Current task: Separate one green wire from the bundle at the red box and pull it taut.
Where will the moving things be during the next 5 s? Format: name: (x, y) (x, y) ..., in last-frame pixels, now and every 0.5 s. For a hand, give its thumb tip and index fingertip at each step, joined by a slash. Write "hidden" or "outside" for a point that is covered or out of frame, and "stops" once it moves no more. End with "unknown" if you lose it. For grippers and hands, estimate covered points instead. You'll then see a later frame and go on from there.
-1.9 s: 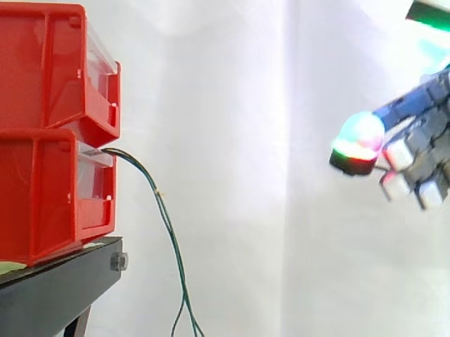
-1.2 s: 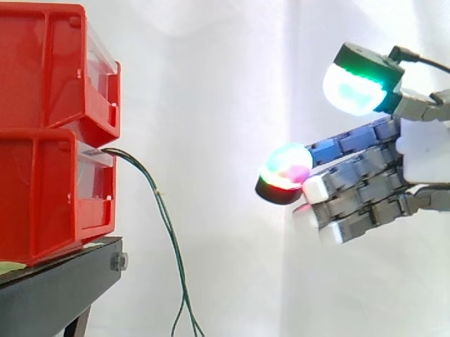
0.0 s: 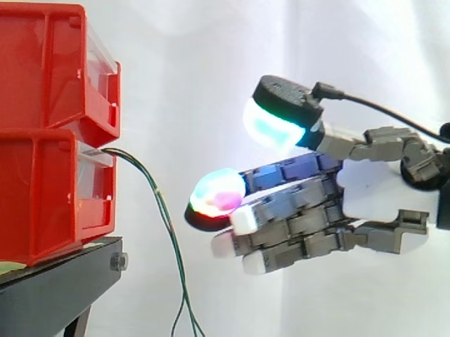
green wire with yellow tag: (167, 220) (167, 220) (167, 220) (167, 219) (171, 218) (176, 217) (179, 216) (182, 215) (150, 228) (145, 230) (143, 230)
green wire: (169, 221) (169, 221) (169, 221) (170, 221) (174, 220) (178, 219) (181, 216) (184, 214) (156, 225) (169, 224) (164, 224)
green wire: (168, 220) (168, 220) (168, 220) (169, 220) (172, 219) (177, 218) (182, 219) (186, 220) (150, 227) stops
five-fingered robot hand: (255, 128)/(205, 186) (225, 180)/(169, 233) (211, 184)/(150, 239) (201, 171)/(132, 234) (195, 154)/(126, 222) (193, 140)/(127, 211) (187, 129)/(138, 186) (180, 120)/(151, 157) (179, 134)/(151, 176) (171, 186)/(125, 237) (163, 183)/(106, 242)

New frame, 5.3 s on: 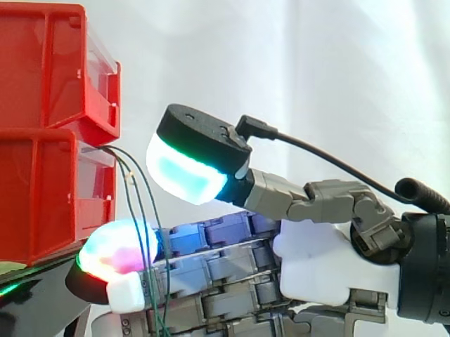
green wire with yellow tag: (141, 230) (157, 225) (181, 218) (201, 211) (227, 206) (248, 185) (247, 185) (250, 184) (253, 182) (250, 182) (245, 182)
green wire: (158, 223) (165, 220) (181, 213) (199, 207) (222, 201) (240, 184) (243, 183) (246, 182) (248, 180) stops
green wire: (147, 230) (160, 225) (184, 220) (204, 213) (229, 206) (255, 185) (256, 183) (258, 180) stops
five-fingered robot hand: (157, 173)/(96, 236) (139, 145)/(101, 204) (141, 126)/(116, 178) (154, 116)/(134, 167) (172, 114)/(155, 164) (179, 102)/(163, 141) (180, 108)/(167, 141) (182, 112)/(170, 141) (183, 116)/(172, 139) (185, 97)/(174, 138) (185, 121)/(175, 136)

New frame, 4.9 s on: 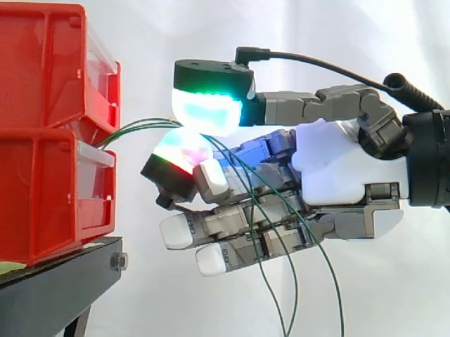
green wire with yellow tag: (244, 183) (249, 179) (253, 176) (267, 175) (311, 162) (289, 169) (289, 169) (293, 163) (301, 155) (295, 180) (172, 211)
green wire: (248, 178) (251, 177) (253, 176) (260, 167) (291, 126) (286, 164) (286, 164) (286, 156) (289, 149) stops
green wire: (261, 179) (261, 176) (261, 175) (267, 169) (302, 131) (292, 169) (293, 170) (296, 165) (303, 157) (300, 156) (294, 158)
five-fingered robot hand: (185, 121)/(174, 137) (184, 118)/(176, 134) (184, 116)/(178, 133) (191, 111)/(186, 128) (217, 81)/(216, 97) (236, 139)/(235, 150) (240, 139)/(237, 151) (232, 113)/(236, 140) (228, 116)/(233, 132) (230, 117)/(231, 132) (235, 116)/(231, 133)

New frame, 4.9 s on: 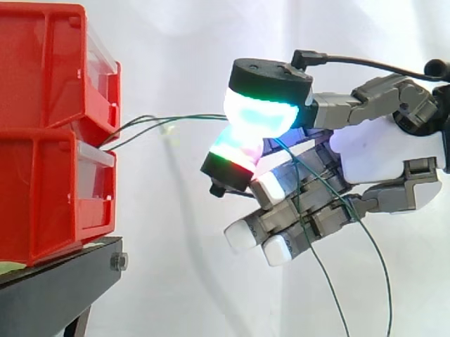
green wire with yellow tag: (185, 207) (122, 228) (118, 228) (116, 228) stops
green wire: (289, 152) (283, 152) (282, 154) (282, 154) (284, 153) (284, 154) (285, 153) (286, 155) (287, 158) (282, 160) (276, 162)
green wire: (295, 157) (291, 160) (290, 162) (291, 162) (292, 161) (291, 160) (290, 160) (290, 160) (290, 161) (283, 165) (275, 171)
five-fingered robot hand: (235, 122)/(231, 133) (234, 93)/(231, 133) (232, 110)/(229, 135) (230, 108)/(229, 136) (228, 116)/(230, 135) (231, 114)/(231, 134) (227, 101)/(231, 134) (228, 107)/(230, 136) (228, 124)/(230, 140) (230, 122)/(231, 142) (233, 116)/(233, 145)

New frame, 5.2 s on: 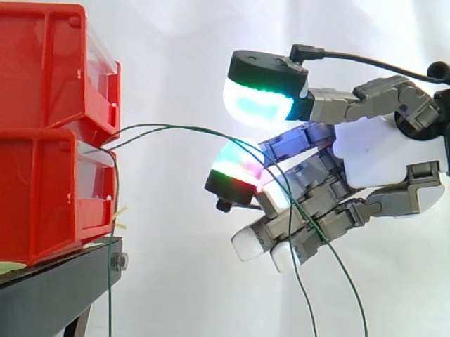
green wire: (274, 163) (275, 162) (278, 167) (290, 145) (289, 139) (286, 146) (287, 144) (286, 145) (288, 146) (291, 146) (293, 146)
green wire: (271, 173) (272, 174) (278, 174) (305, 151) (318, 145) (319, 151) (320, 151) (317, 154) (316, 153) (318, 149) (315, 146)
five-fingered robot hand: (234, 113)/(234, 146) (235, 126)/(234, 145) (232, 116)/(236, 144) (229, 84)/(235, 126) (233, 79)/(236, 125) (236, 87)/(239, 130) (234, 99)/(239, 128) (232, 110)/(237, 129) (233, 105)/(235, 130) (234, 92)/(235, 129) (236, 85)/(235, 128)

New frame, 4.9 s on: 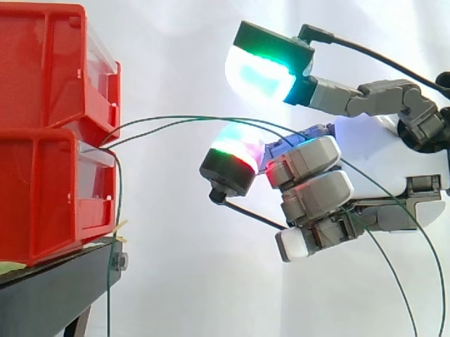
green wire with yellow tag: (116, 228) (116, 228) (116, 228) (116, 228) (116, 228) (112, 228) (109, 228) (106, 229) (103, 229) stops
green wire: (293, 147) (291, 145) (291, 142) (292, 126) (291, 138) (296, 148) (293, 149) (285, 147) (277, 145) (268, 154) (260, 165)
green wire: (319, 145) (297, 150) (297, 147) (297, 128) (297, 140) (301, 150) (297, 150) (288, 147) (278, 144) (270, 152) (262, 162)
five-fingered robot hand: (236, 81)/(235, 128) (236, 97)/(236, 128) (234, 93)/(236, 126) (225, 86)/(233, 106) (229, 100)/(237, 122) (237, 113)/(239, 133) (236, 115)/(237, 133) (231, 114)/(233, 130) (226, 114)/(229, 128) (227, 118)/(224, 140) (230, 122)/(218, 154)

